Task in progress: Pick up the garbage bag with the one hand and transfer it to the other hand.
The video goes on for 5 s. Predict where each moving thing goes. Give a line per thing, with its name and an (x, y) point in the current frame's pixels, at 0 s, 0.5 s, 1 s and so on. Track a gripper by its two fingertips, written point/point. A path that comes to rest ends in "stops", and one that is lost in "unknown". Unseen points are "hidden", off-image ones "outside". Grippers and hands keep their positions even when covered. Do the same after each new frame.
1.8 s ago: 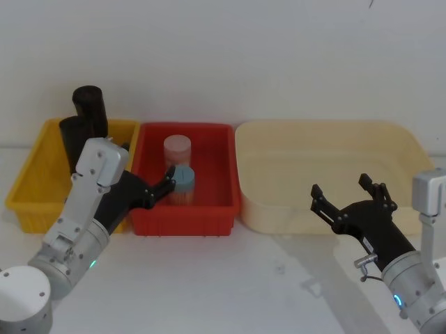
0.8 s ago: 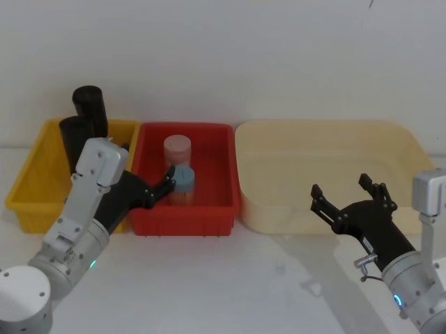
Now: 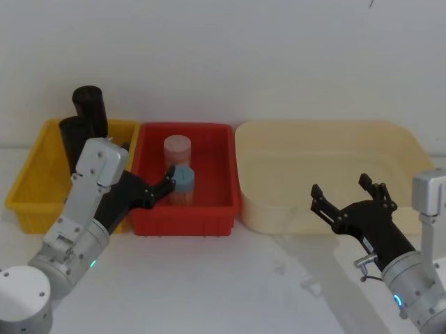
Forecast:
robot's left gripper: (137, 146)/(179, 170) (137, 146)/(179, 170) (139, 141)/(181, 166) (112, 126)/(156, 151) (51, 120)/(102, 141) (32, 127)/(81, 142) (37, 130)/(84, 142) (52, 133)/(94, 145) (60, 131)/(100, 144) (82, 127)/(120, 140) (94, 126)/(125, 138)
robot's right gripper: (315, 186)/(361, 175) (315, 186)/(361, 175) (314, 185)/(360, 174) (301, 170)/(344, 159) (275, 144)/(317, 130) (254, 136)/(295, 120) (246, 132)/(286, 114) (246, 127)/(286, 109) (247, 124)/(286, 106) (249, 122)/(288, 105) (241, 130)/(277, 111)

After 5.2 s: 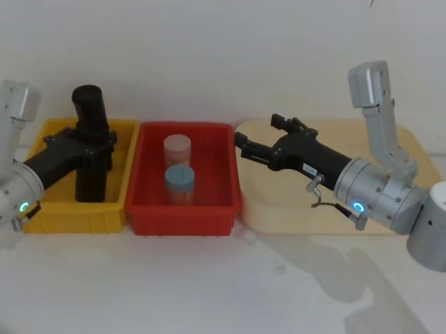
robot's right gripper: (236, 135)/(271, 116) (219, 148)/(253, 128) (188, 161)/(222, 137) (165, 168)/(199, 142) (154, 173)/(186, 147) (156, 178)/(188, 153) (160, 180)/(191, 155) (162, 182)/(192, 158) (161, 183)/(192, 159) (161, 183)/(192, 159) (165, 179)/(186, 162)

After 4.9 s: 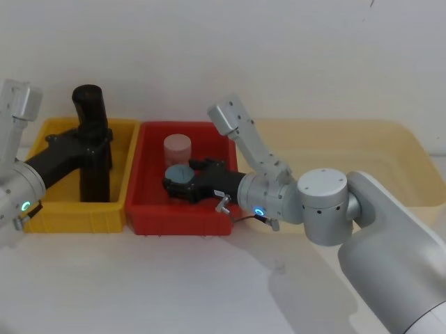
black garbage bag roll: (94, 161) (94, 161) (96, 145) (102, 104) (108, 63) (173, 55) (230, 50) (273, 50) (316, 50) stops
toothpick jar with blue lid: (180, 186) (180, 186) (191, 172) (219, 136) (248, 99) (297, 110) (322, 126) (310, 148) (299, 170) stops
robot's left gripper: (105, 129)/(118, 134) (105, 129)/(118, 134) (106, 119)/(119, 124) (100, 62)/(116, 70) (125, 22)/(140, 32) (188, 14)/(201, 23) (268, 8)/(279, 14) (321, 9)/(332, 13) (336, 10)/(347, 14) (340, 10)/(351, 15) (341, 10)/(352, 15)
robot's right gripper: (163, 180)/(188, 161) (165, 179)/(185, 163) (164, 168)/(185, 152) (179, 109)/(203, 94) (242, 83)/(268, 70) (303, 100)/(330, 89) (325, 98)/(353, 89) (326, 99)/(366, 86) (320, 80)/(362, 62) (304, 62)/(347, 41) (293, 59)/(335, 39)

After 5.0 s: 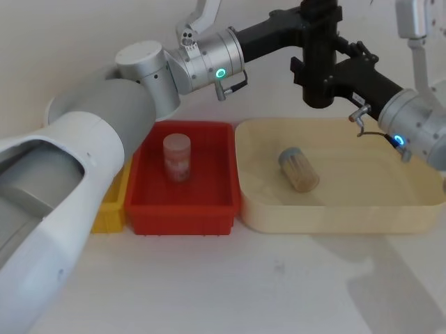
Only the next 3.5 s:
black garbage bag roll: (319, 50) (321, 49) (323, 48) (323, 46) (326, 45) (344, 40) (376, 59) (371, 143)
robot's left gripper: (341, 10)/(352, 15) (341, 10)/(352, 15) (341, 10)/(352, 15) (341, 10)/(352, 15) (339, 8)/(357, 16) (332, 6)/(363, 19) stops
robot's right gripper: (293, 59)/(335, 39) (290, 55)/(333, 36) (296, 49)/(326, 35) (300, 45)/(322, 35) (301, 45)/(322, 35) (323, 36)/(346, 27) (363, 33)/(387, 26) (367, 35)/(410, 25)

